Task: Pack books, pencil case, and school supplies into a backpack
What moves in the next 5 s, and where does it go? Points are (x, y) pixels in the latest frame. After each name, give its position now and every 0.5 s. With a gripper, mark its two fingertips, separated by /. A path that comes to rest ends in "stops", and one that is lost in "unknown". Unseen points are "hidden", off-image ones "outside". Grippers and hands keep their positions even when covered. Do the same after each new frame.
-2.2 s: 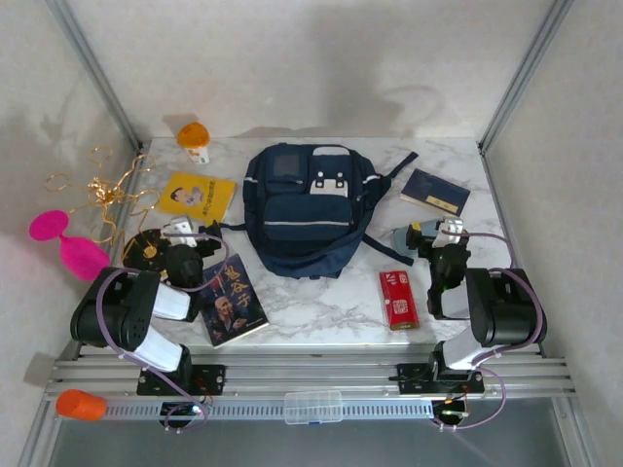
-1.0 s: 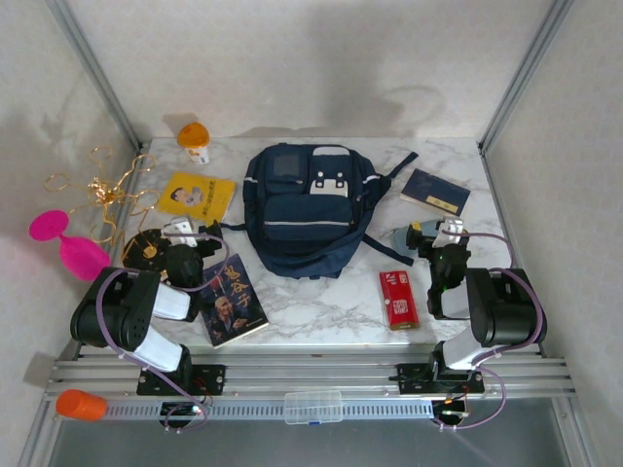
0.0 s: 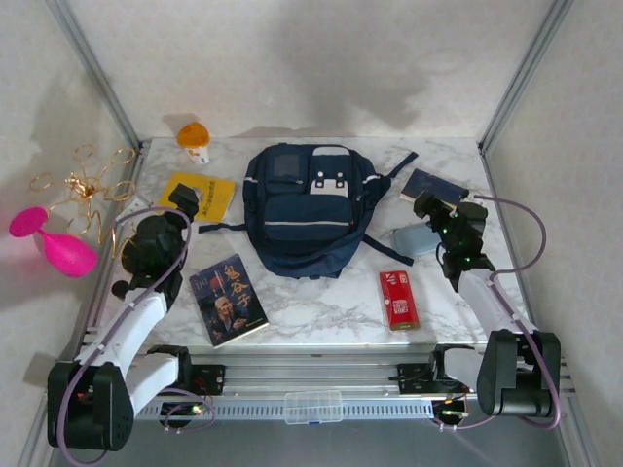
navy backpack: (311, 207) (311, 207) (314, 204) (317, 200) (321, 197) (323, 196) (325, 195) (321, 195) (320, 192) (335, 188) (347, 187)
gold wire glass rack with black base: (110, 212) (122, 214) stops
pink plastic goblet: (55, 243) (72, 244) stops
left gripper: (178, 185)/(196, 197) (222, 197)/(235, 209) (252, 206)/(263, 219) (281, 214)/(291, 228) (304, 218)/(313, 233) (301, 205)/(310, 220) (298, 193)/(307, 207) (317, 217)/(324, 232) (320, 218)/(328, 233) (317, 200)/(324, 218) (316, 196)/(322, 216)
right gripper: (422, 194)/(416, 210) (390, 200)/(383, 215) (377, 204)/(371, 218) (365, 208)/(359, 221) (352, 211)/(347, 223) (341, 209)/(336, 223) (329, 207)/(324, 223) (358, 203)/(355, 214) (365, 200)/(363, 211) (368, 200)/(367, 210) (370, 204)/(371, 212)

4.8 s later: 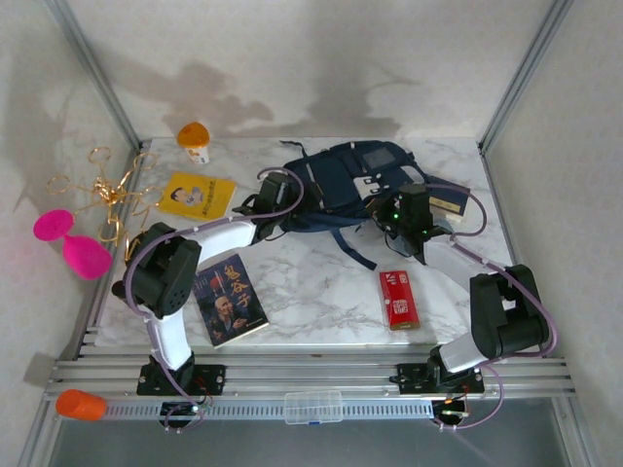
navy backpack: (350, 186) (343, 189) (337, 192) stops
left gripper: (314, 185)/(320, 205) (319, 213)/(325, 232) (374, 260)/(374, 275) (371, 245)/(373, 258) (368, 231)/(373, 240) (366, 230)/(369, 242) (363, 229)/(365, 243) (361, 228)/(362, 242) (358, 227)/(359, 241) (355, 225)/(357, 240) (344, 229)/(345, 243)

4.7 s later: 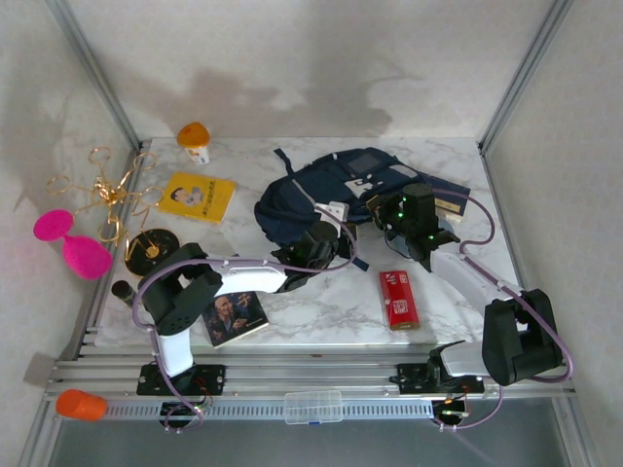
navy backpack: (335, 195) (334, 191) (333, 186) (331, 185) (329, 185) (331, 188) (334, 192) (335, 193) (329, 190) (323, 192) (319, 194)
left gripper: (354, 225)/(356, 239) (338, 232)/(338, 246) (331, 234)/(329, 250) (334, 234)/(333, 251) (338, 234)/(336, 252) (334, 238)/(331, 256) (330, 243)/(327, 260) (331, 243)/(328, 260) (330, 245)/(327, 261) (334, 247)/(331, 264) (336, 249)/(333, 265)
right gripper: (369, 202)/(371, 211) (371, 195)/(376, 208) (374, 186)/(381, 203) (360, 196)/(368, 213) (346, 207)/(355, 223) (354, 205)/(366, 222) (360, 205)/(377, 226) (341, 222)/(358, 248) (337, 221)/(347, 232) (348, 209)/(367, 222) (352, 208)/(374, 221)

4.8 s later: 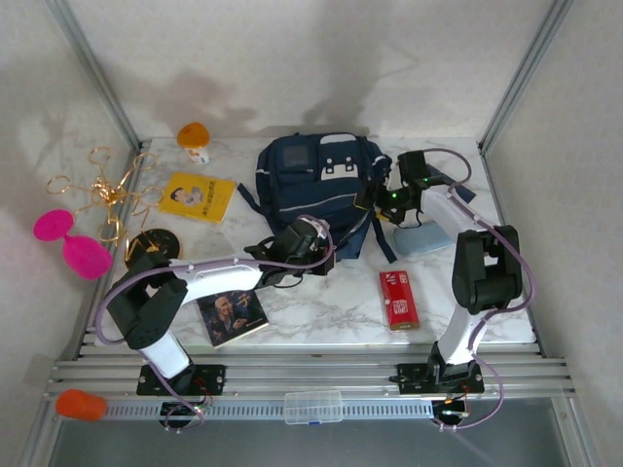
left gripper: (336, 249)/(333, 266) (336, 249)/(333, 265) (336, 248)/(333, 265) (323, 249)/(320, 265) (311, 248)/(309, 264) (314, 249)/(312, 265) (311, 246)/(309, 261) (298, 239)/(297, 252) (286, 232)/(285, 243) (279, 224)/(279, 235) (275, 217)/(276, 227)
right gripper: (355, 202)/(380, 216) (347, 216)/(365, 229) (339, 229)/(350, 243) (345, 229)/(357, 241) (343, 229)/(363, 246) (326, 239)/(349, 263) (326, 239)/(340, 258) (332, 239)/(343, 254) (339, 240)/(346, 251) (336, 239)/(342, 248) (326, 238)/(334, 246)

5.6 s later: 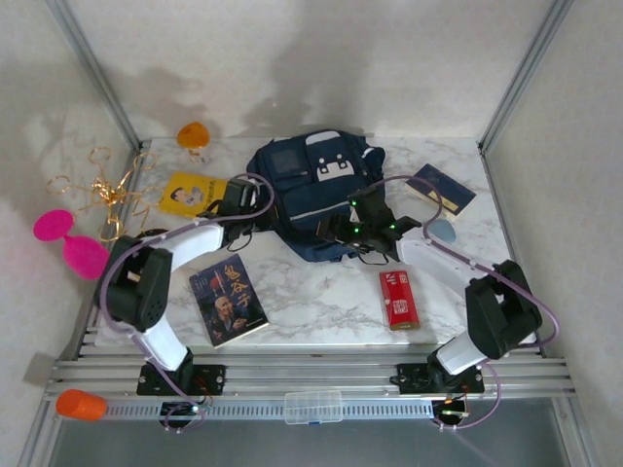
dark book with portrait cover: (229, 300) (229, 300) (229, 300) (239, 295) (256, 286) (258, 285) (259, 284) (257, 285) (259, 282) (266, 270) (292, 229)
left gripper: (275, 210)/(277, 226) (250, 244)/(256, 261) (239, 276)/(240, 290) (239, 289)/(239, 302) (250, 281)/(252, 295) (250, 281)/(252, 294) (251, 281)/(253, 294) (249, 283)/(251, 296) (249, 277)/(252, 290) (247, 260)/(252, 274) (256, 216)/(265, 231)
right gripper: (318, 228)/(323, 239) (295, 256)/(297, 271) (283, 270)/(285, 285) (277, 275)/(280, 291) (275, 268)/(277, 285) (266, 266)/(269, 283) (264, 266)/(268, 282) (270, 266)/(273, 280) (273, 263)/(277, 276) (280, 255)/(284, 266) (307, 224)/(312, 231)

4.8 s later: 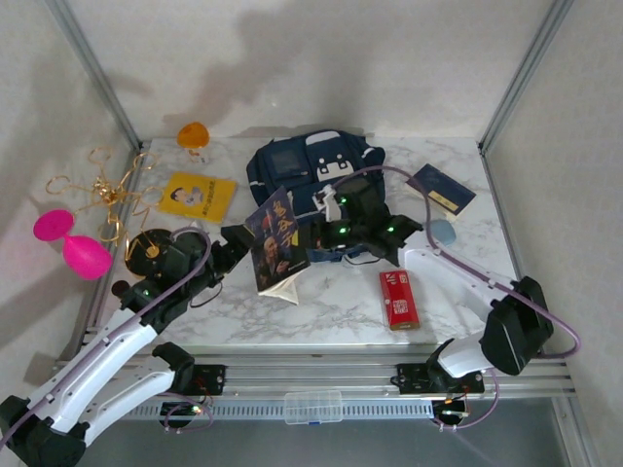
dark book with portrait cover: (277, 243) (314, 208) (318, 197) (317, 193) (329, 189) (337, 186) (351, 187) (381, 192) (411, 197) (422, 198) (429, 200)
left gripper: (242, 226)/(252, 240) (275, 202)/(283, 218) (301, 194)/(297, 206) (303, 197)/(298, 206) (314, 190)/(309, 200) (321, 184)/(316, 196) (325, 186)/(320, 199) (330, 197)/(327, 211) (335, 208)/(334, 223) (341, 214)/(339, 228) (347, 220)/(343, 232)
right gripper: (293, 236)/(298, 244) (329, 204)/(334, 211) (335, 196)/(339, 202) (342, 200)/(346, 207) (339, 207)/(343, 213) (341, 209)/(345, 215) (357, 208)/(361, 214) (384, 210)/(388, 216) (410, 212)/(415, 218) (420, 213)/(424, 220) (424, 215)/(429, 222)

